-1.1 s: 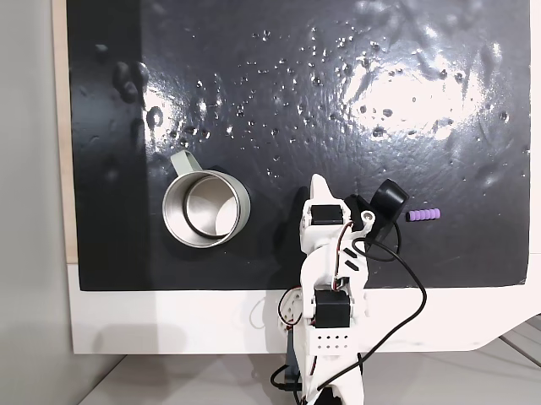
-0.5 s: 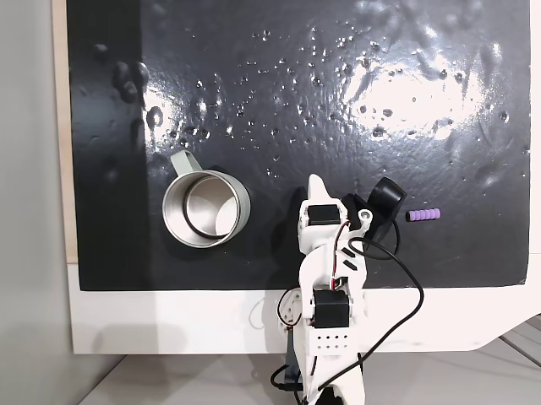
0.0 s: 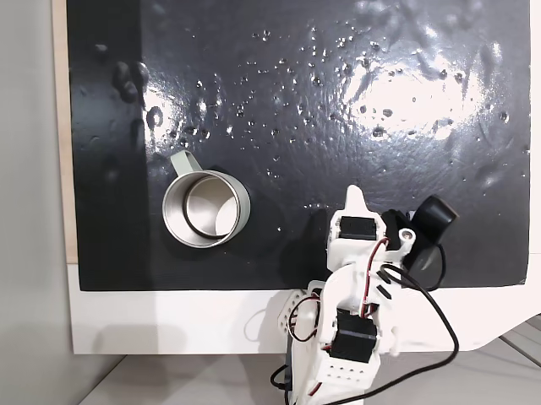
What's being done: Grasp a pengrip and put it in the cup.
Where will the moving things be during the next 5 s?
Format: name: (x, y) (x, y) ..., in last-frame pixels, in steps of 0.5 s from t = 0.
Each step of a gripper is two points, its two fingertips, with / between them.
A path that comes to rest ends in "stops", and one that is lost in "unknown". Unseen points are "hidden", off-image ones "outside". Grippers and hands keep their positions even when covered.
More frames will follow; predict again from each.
purple pen grip: (423, 215) (423, 215) (423, 215) (423, 215) (423, 215) (425, 216) (429, 219) hidden (378, 193) hidden hidden
gripper: (355, 190)/(355, 190) (396, 228)/(396, 228) (436, 244)/(447, 209) (441, 229)/(449, 195) (424, 226)/(427, 198) (420, 224)/(420, 220) (434, 224)/(435, 222) (456, 225)/(457, 223) (342, 189)/(342, 187) (222, 207)/(220, 205) (199, 225)/(189, 218)

